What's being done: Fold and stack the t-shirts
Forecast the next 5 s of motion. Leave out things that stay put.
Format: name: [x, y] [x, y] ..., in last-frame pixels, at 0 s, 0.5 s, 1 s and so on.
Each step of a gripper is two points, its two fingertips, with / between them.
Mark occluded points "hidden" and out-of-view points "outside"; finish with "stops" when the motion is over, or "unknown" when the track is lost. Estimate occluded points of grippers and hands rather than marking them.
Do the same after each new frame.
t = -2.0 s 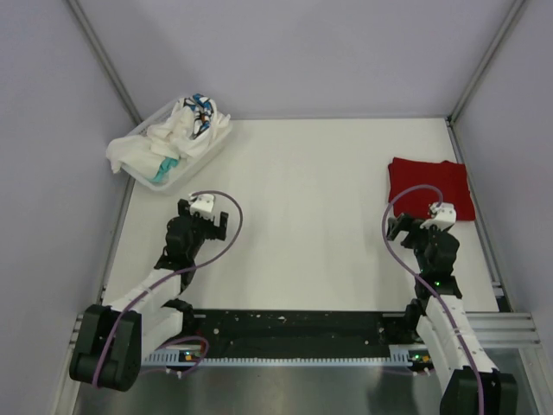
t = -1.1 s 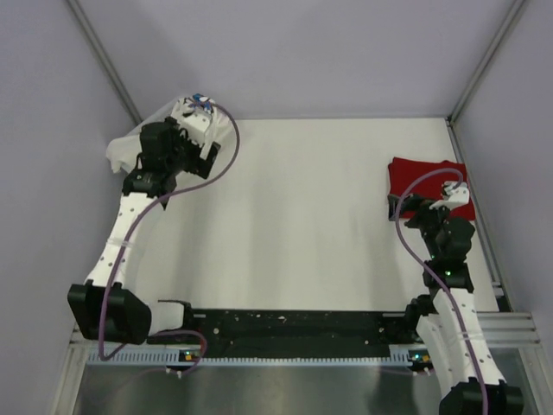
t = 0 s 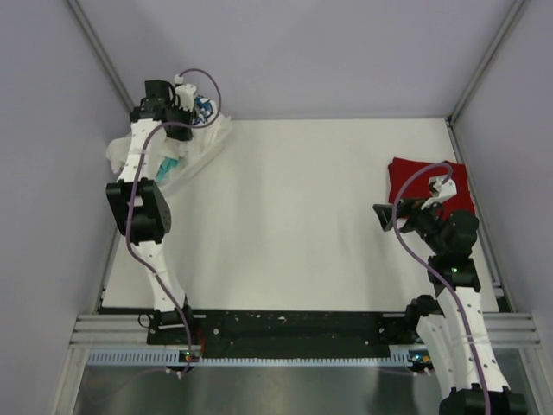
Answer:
white t-shirt with blue flower print: [188, 129] [194, 144] [251, 229] [292, 255] [293, 256] [300, 254] [303, 245] [302, 232] [306, 231] [301, 237] [301, 237]
robot's left gripper: [191, 136]/[191, 136] [137, 72]/[137, 72] [276, 174]/[276, 175] [254, 190]/[264, 205] [227, 280]/[228, 301] [232, 282]/[231, 300] [224, 232]/[224, 232] [172, 158]/[172, 158] [207, 228]/[207, 228] [209, 242]/[212, 259] [209, 266]/[212, 285]
robot's right gripper: [375, 204]/[400, 199] [374, 204]/[400, 198] [370, 206]/[392, 199] [345, 221]/[364, 215] [285, 206]/[307, 198] [306, 205]/[308, 205] [328, 158]/[329, 158] [350, 121]/[351, 120] [346, 190]/[351, 187] [364, 205]/[382, 205] [352, 273]/[375, 274]

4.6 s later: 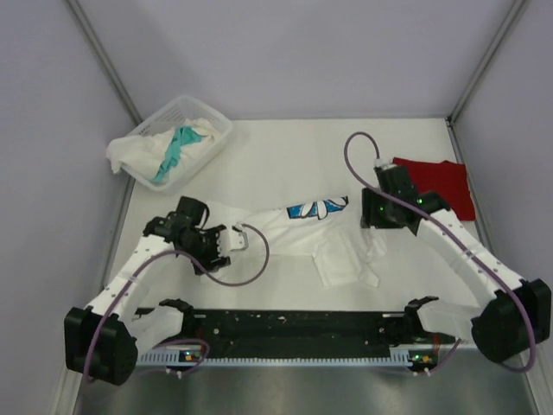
white t-shirt with blue flower print: [301, 237] [301, 237] [297, 234] [301, 230] [309, 213] [289, 167] [310, 138] [300, 210] [290, 246] [285, 228] [285, 233]
robot's left gripper: [215, 253]/[217, 271] [207, 268]/[211, 286] [206, 265]/[206, 265] [181, 204]/[181, 204] [145, 187]/[145, 187] [147, 110]/[147, 110] [86, 96]/[86, 96] [110, 118]/[110, 118] [192, 167]/[192, 167] [193, 172]/[193, 172] [194, 178]/[194, 178]
robot's right gripper: [362, 223]/[380, 223] [352, 275]/[375, 276] [360, 268]/[361, 268] [375, 211]/[375, 211] [398, 187]/[398, 187] [381, 80]/[382, 80] [488, 100]/[490, 99] [447, 106]/[448, 105] [361, 155]/[361, 155] [363, 187]/[363, 187] [361, 200]/[362, 201]

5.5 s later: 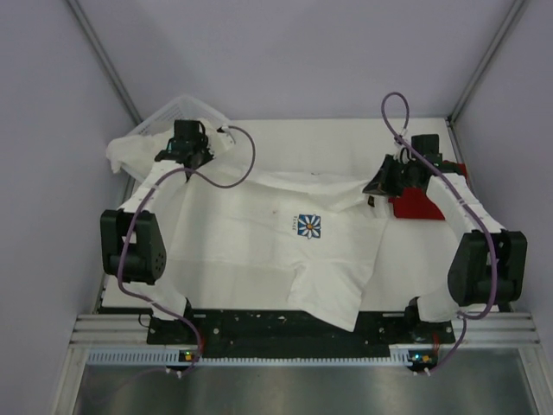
white t-shirt with blue flower print: [284, 231] [291, 213] [294, 197] [279, 204] [294, 186] [299, 202] [304, 219] [298, 241] [289, 237] [289, 241] [289, 243]
robot's left gripper: [191, 158]/[191, 158] [162, 122]/[162, 122] [109, 103]/[109, 103] [145, 117]/[145, 117] [159, 98]/[159, 98] [118, 111]/[118, 111] [115, 133]/[115, 133] [187, 160]/[187, 160] [204, 170]/[204, 170] [201, 191]/[201, 191] [205, 178]/[208, 194]
robot's right gripper: [364, 191]/[365, 191] [391, 151]/[392, 151] [425, 138]/[426, 138] [410, 150]/[411, 150] [399, 99]/[400, 100] [440, 104]/[441, 104] [463, 133]/[464, 133] [382, 139]/[383, 140] [378, 176]/[379, 176] [376, 195]/[376, 195] [365, 198]/[366, 199]

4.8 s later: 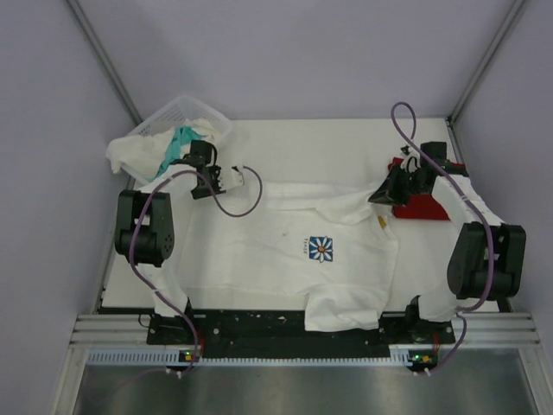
robot's left gripper: [200, 186]/[202, 195] [239, 173]/[240, 190] [332, 199]/[330, 215] [338, 212]/[336, 221] [334, 222]/[334, 222] [350, 214]/[349, 222] [341, 219]/[340, 228] [338, 221]/[338, 221] [323, 212]/[323, 212] [315, 230]/[315, 230] [311, 234]/[306, 243]
robot's right gripper: [369, 200]/[370, 201] [365, 189]/[365, 189] [361, 192]/[361, 192] [361, 193]/[362, 193] [362, 195]/[363, 195] [363, 193]/[363, 193] [363, 191]/[364, 192] [364, 192]/[365, 192] [364, 212]/[365, 212] [360, 245]/[360, 245] [364, 249]/[370, 253]

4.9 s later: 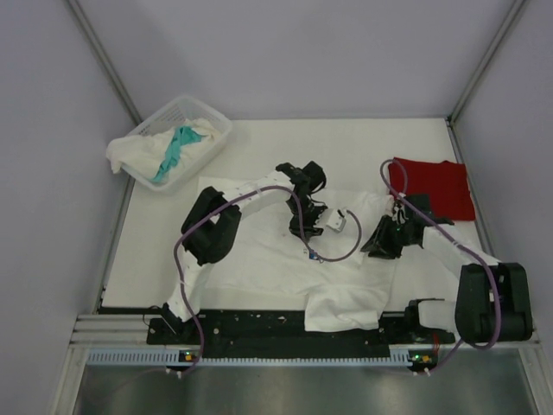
white t-shirt with blue flower print: [290, 245] [290, 245] [293, 241] [296, 235] [296, 235] [296, 235] [296, 234] [296, 229] [293, 220] [291, 212] [291, 209]
robot's left gripper: [311, 235]/[308, 242] [288, 194]/[288, 206] [222, 191]/[228, 199] [215, 185]/[221, 195] [205, 252]/[209, 269] [195, 273]/[201, 289] [204, 280]/[204, 280] [199, 265]/[199, 265] [198, 235]/[198, 235] [195, 220]/[195, 220] [194, 214]/[194, 214]
robot's right gripper: [362, 250]/[368, 254] [377, 203]/[378, 204] [374, 189]/[375, 189] [369, 176]/[376, 177] [342, 241]/[349, 222] [362, 314]/[354, 291] [359, 306]/[356, 295] [358, 297]/[358, 296] [355, 241]/[355, 240] [361, 210]/[361, 209] [357, 200]/[357, 199]

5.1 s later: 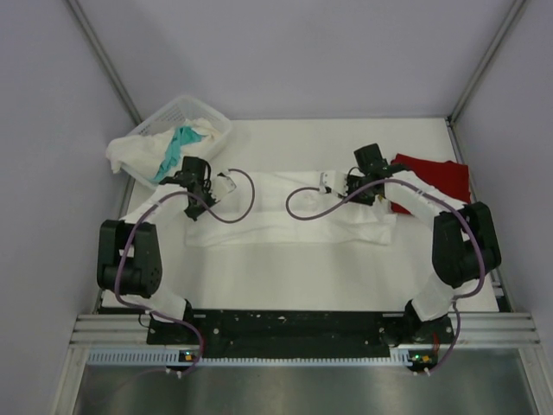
white t-shirt with blue flower print: [291, 208] [291, 208] [291, 208] [291, 208] [290, 207] [290, 207] [289, 207] [289, 207] [288, 218] [285, 228] [284, 230]
robot's left gripper: [194, 214]/[194, 214] [187, 199]/[192, 207] [198, 222]/[200, 225] [196, 227]/[199, 230] [194, 225]/[196, 228] [196, 221]/[202, 230] [201, 235]/[205, 248] [200, 236]/[201, 237] [194, 246]/[194, 246] [186, 268]/[188, 279] [185, 222]/[191, 231]
robot's right gripper: [357, 199]/[357, 198] [369, 174]/[379, 166] [365, 215]/[365, 215] [370, 227]/[370, 227] [375, 191]/[375, 191] [385, 188]/[394, 190] [383, 227]/[395, 236] [384, 239]/[386, 241] [389, 248]/[389, 248] [388, 254]/[394, 260] [392, 214]/[396, 216]

